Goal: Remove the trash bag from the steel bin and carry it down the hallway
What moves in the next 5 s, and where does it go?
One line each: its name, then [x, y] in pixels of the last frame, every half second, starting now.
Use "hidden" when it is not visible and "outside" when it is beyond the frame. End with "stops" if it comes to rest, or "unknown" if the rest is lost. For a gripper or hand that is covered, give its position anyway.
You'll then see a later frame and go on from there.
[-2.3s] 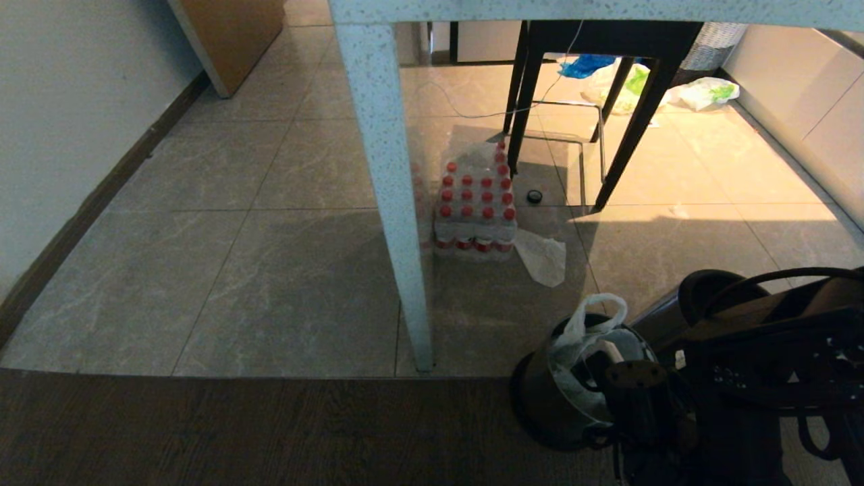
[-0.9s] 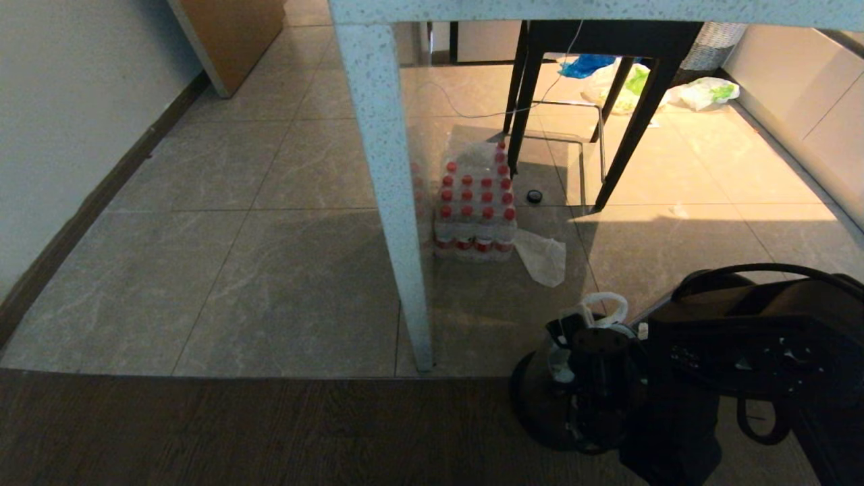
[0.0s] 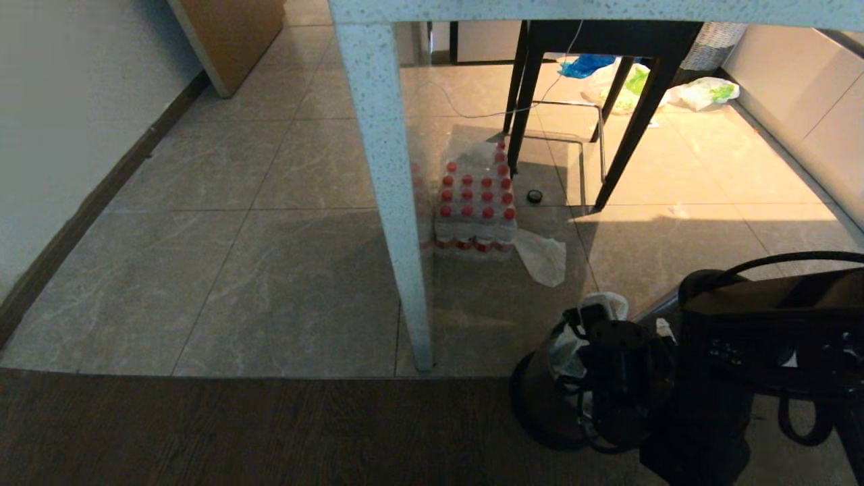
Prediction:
robot's right gripper: [620, 332] [652, 317] [687, 306] [729, 400] [731, 468] [668, 399] [669, 381] [630, 341] [613, 322] [615, 313] [639, 315]

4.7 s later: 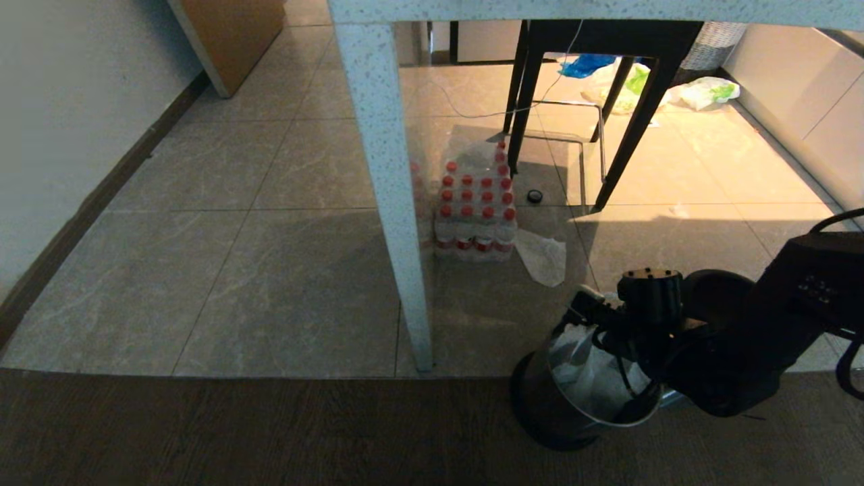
robot's right gripper: [621, 307] [645, 328] [657, 340] [665, 386] [653, 352] [663, 352] [649, 322] [637, 311] [624, 303] [622, 301] [620, 292]

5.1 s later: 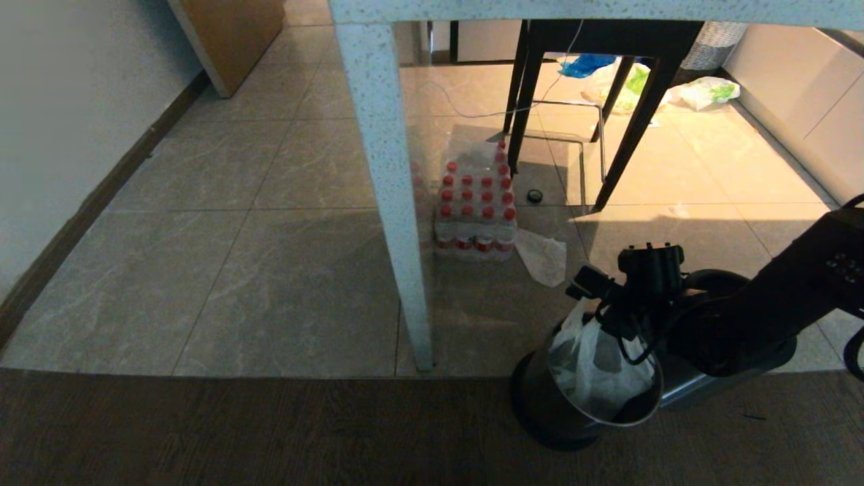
white plastic trash bag with green print: [599, 358] [599, 356] [599, 356] [599, 356] [599, 356] [601, 354] [610, 343] [620, 332] [632, 320] [657, 309] [694, 313]
steel bin with black base: [586, 382] [586, 382] [586, 382] [586, 382] [586, 382] [586, 382] [589, 374] [592, 368] [594, 364] [596, 364] [607, 374]
robot's right gripper: [621, 290] [615, 286] [608, 283] [608, 284] [608, 283] [609, 282] [632, 268] [675, 273] [692, 271] [742, 264] [806, 260]

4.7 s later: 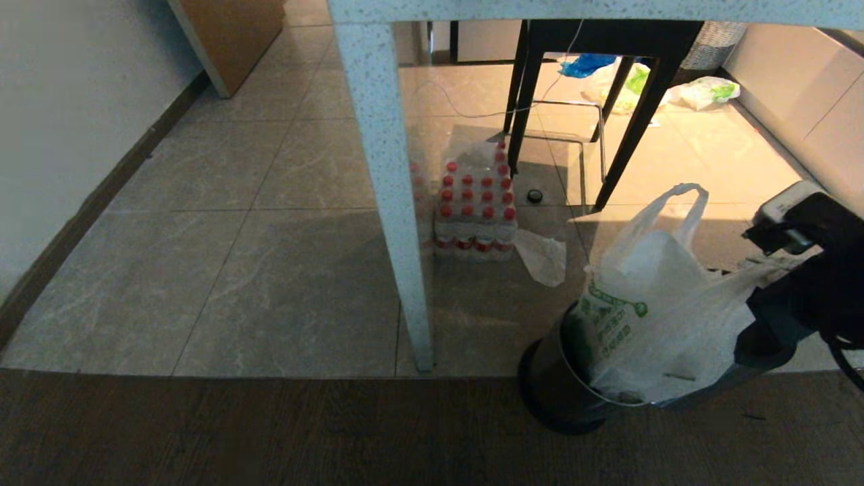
white plastic trash bag with green print: [667, 305] [707, 317] [750, 337] [747, 330] [736, 304] [734, 324] [715, 339] [710, 341] [698, 349] [683, 357] [670, 359]
steel bin with black base: [597, 364] [612, 378] [653, 414] [624, 383] [605, 359] [613, 382] stops
robot's right gripper: [761, 265] [836, 253] outside [856, 236] [831, 185] [804, 230] [786, 268] [784, 266] [787, 328] [804, 334] [768, 333]

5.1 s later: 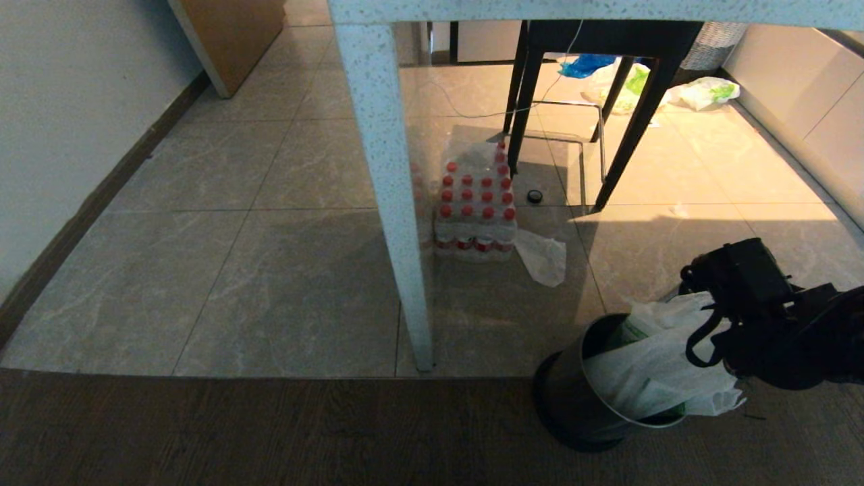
white plastic trash bag with green print: [667, 359] [658, 360] [648, 363] stops
robot's right gripper: [768, 332] [752, 330] [730, 337] [691, 326] [689, 312] [696, 306] [699, 300] [709, 308] [719, 306] [714, 308] [706, 309]

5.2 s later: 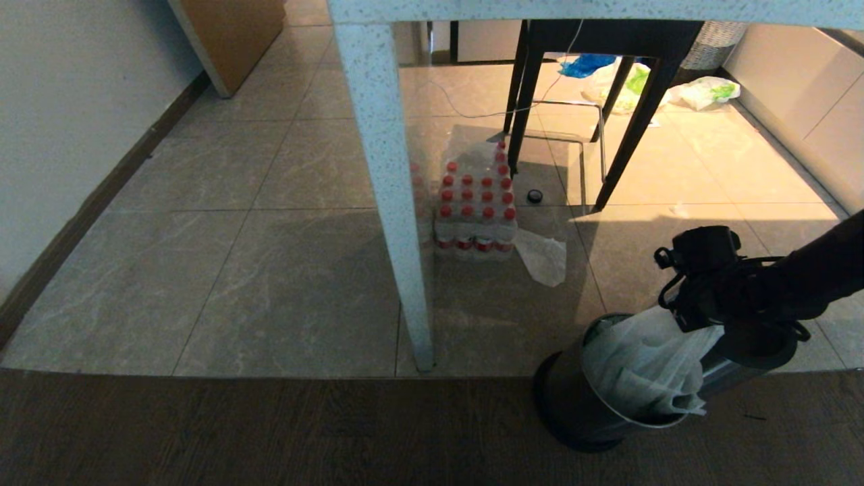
white plastic trash bag with green print: [649, 360] [665, 361] [701, 373] [738, 391] [763, 397] [779, 388] [775, 388] [773, 409] [771, 409] [754, 412] [749, 406]
steel bin with black base: [610, 382] [612, 384] [624, 400] [642, 423] [649, 428] [648, 418] [644, 416] [664, 436] [678, 445] [650, 432] [641, 418]
robot's right gripper: [706, 306] [725, 299] [796, 307] outside outside outside outside outside outside outside outside

